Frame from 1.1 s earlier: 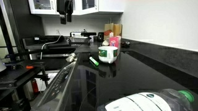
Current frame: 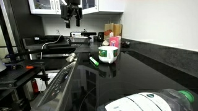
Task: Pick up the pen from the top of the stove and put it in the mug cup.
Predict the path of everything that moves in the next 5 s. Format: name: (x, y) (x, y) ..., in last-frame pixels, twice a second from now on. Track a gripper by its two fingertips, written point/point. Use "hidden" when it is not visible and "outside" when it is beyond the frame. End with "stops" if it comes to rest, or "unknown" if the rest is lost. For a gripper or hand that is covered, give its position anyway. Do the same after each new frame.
gripper: (69, 28)/(78, 26) (75, 39)/(86, 37) (81, 51)/(94, 48) (86, 56)/(97, 54) (92, 55)/(98, 53) (88, 54)/(99, 51) (83, 54)/(95, 51) (83, 56)/(95, 54) (85, 58)/(95, 56) (90, 60)/(94, 59) (90, 58)/(93, 57)

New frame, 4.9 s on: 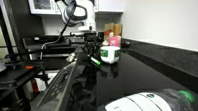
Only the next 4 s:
green and white marker pen: (95, 60) (96, 53) (100, 43) (102, 39) (104, 36) (108, 37) (109, 42) (110, 49) (112, 52)
gripper: (91, 59)/(93, 59) (91, 51)/(94, 50) (95, 40)/(97, 39) (91, 31)/(93, 29) (96, 28)/(99, 27) (104, 29)/(107, 28) (106, 36)/(109, 35) (107, 41)/(110, 40) (103, 43)/(113, 41)

